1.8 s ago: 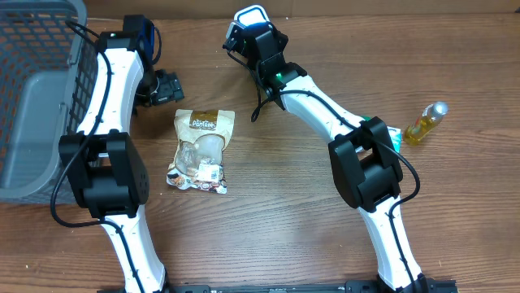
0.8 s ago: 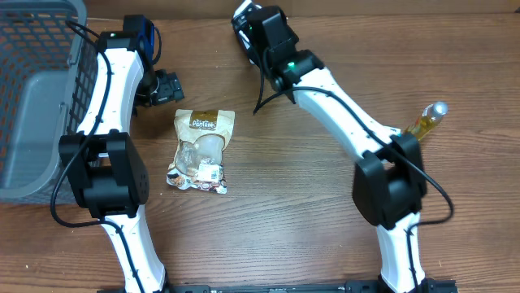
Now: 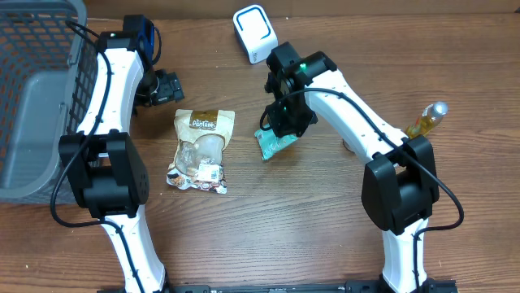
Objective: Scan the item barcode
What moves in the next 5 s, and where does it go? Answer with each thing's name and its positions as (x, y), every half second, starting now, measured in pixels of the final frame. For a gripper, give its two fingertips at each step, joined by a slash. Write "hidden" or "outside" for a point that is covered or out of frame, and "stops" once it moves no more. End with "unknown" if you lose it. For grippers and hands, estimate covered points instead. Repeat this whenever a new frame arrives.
teal packet: (278, 142) (278, 145) (278, 145) (279, 145) (280, 145) (300, 141) (300, 141) (301, 141) (303, 140) (311, 140) (322, 140)
robot's right gripper: (280, 134)/(282, 133) (284, 129)/(306, 125) (251, 124)/(270, 123) (233, 143)/(243, 143) (245, 153)/(254, 152) (274, 154)/(284, 152) (258, 152)/(266, 152) (255, 133)/(257, 132) (271, 137)/(274, 137) (293, 143)/(300, 143) (293, 139)/(302, 140)

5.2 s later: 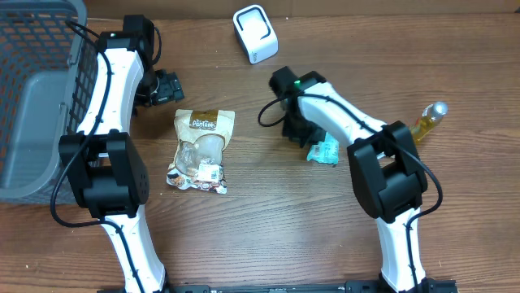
teal packet: (327, 139) (338, 137) stops
beige snack pouch with clear window: (201, 151) (201, 151) (201, 151) (201, 151) (201, 151) (201, 151) (201, 151) (202, 150) (213, 144) (248, 132) (260, 142)
robot's right gripper: (304, 140)/(312, 142) (311, 136)/(325, 140) (290, 136)/(302, 139) (240, 113)/(255, 117) (204, 140)/(219, 135) (196, 137)/(209, 131) (200, 137)/(214, 131) (210, 134)/(225, 129) (224, 132)/(240, 129) (267, 127)/(284, 129) (272, 140)/(290, 143)

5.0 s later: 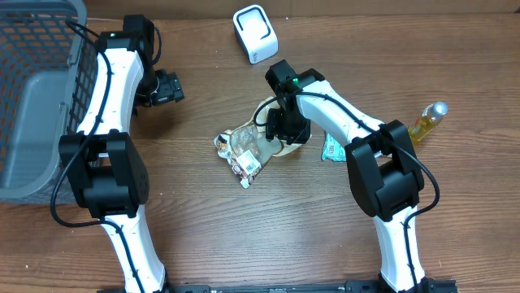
robot's left gripper: (137, 113)/(173, 101) (137, 113)/(173, 101) (137, 113)/(173, 101) (137, 113)/(173, 101) (137, 113)/(173, 101) (143, 110)/(178, 97) (172, 114)/(172, 114) (190, 115)/(190, 115) (200, 122)/(200, 122) (213, 134)/(213, 134) (222, 137)/(223, 137)
robot's right gripper: (272, 140)/(290, 143) (270, 140)/(291, 142) (266, 136)/(291, 138) (265, 136)/(291, 137) (265, 136)/(291, 137) (263, 134)/(291, 135) stops

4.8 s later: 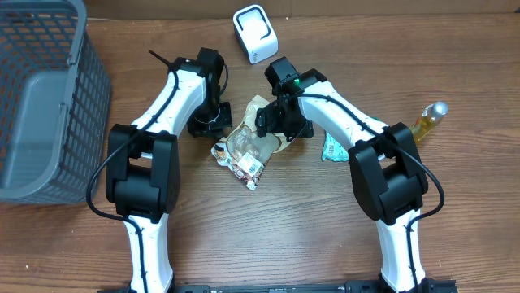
robot's left gripper: (219, 136)/(219, 136) (227, 137)/(227, 137) (227, 137)/(227, 137) (228, 142)/(228, 142) (227, 143)/(227, 143) (208, 124)/(208, 124) (206, 121)/(206, 121) (206, 121)/(206, 121) (205, 121)/(206, 121) (205, 121)/(206, 120) (201, 124)/(202, 123)
robot's right gripper: (261, 134)/(293, 136) (261, 134)/(293, 136) (261, 134)/(293, 136) (260, 134)/(294, 135) (260, 134)/(294, 136) (260, 130)/(289, 131) (277, 142)/(291, 142) (287, 147)/(287, 147) (291, 161)/(291, 161) (249, 184)/(249, 184) (230, 171)/(234, 171)

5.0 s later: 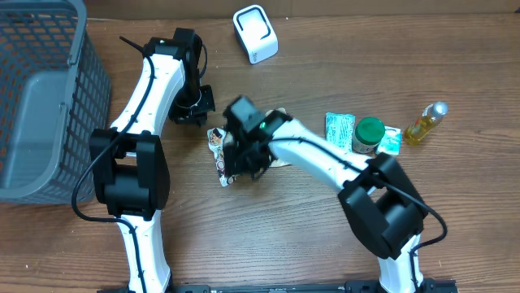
robot's left gripper: (201, 124)/(202, 123) (209, 137)/(210, 137) (223, 146)/(223, 146) (228, 150)/(229, 150) (228, 149)/(228, 149) (227, 149)/(228, 149) (227, 149)/(227, 149) (220, 142)/(220, 142) (219, 149)/(219, 148) stops
robot's right gripper: (230, 171)/(234, 171) (257, 140)/(265, 140) (263, 136)/(271, 136) (262, 134)/(270, 135) (258, 131)/(278, 132) (254, 136)/(282, 136) (251, 131)/(280, 131) (254, 119)/(287, 119) (255, 116)/(288, 116) (250, 122)/(280, 123) (243, 129)/(260, 132)

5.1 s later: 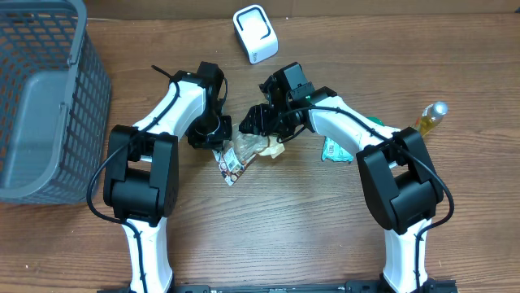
beige snack pouch with clear window: (249, 142) (247, 141) (244, 141) (243, 140) (245, 140) (247, 139) (252, 140) (258, 145) (268, 156) (270, 153) (266, 135)
robot's left gripper: (219, 149)/(220, 149) (220, 148)/(220, 148) (219, 145)/(219, 145) (173, 93)/(184, 91) (133, 96)/(173, 87) stops
robot's right gripper: (242, 129)/(257, 132) (242, 131)/(252, 132) (244, 132)/(249, 133) (248, 131)/(252, 131) (254, 130)/(258, 130) (254, 130)/(258, 130) (255, 129)/(257, 130) (264, 133)/(266, 134) (275, 145)/(277, 146) (277, 145)/(279, 145) (274, 129)/(277, 128)

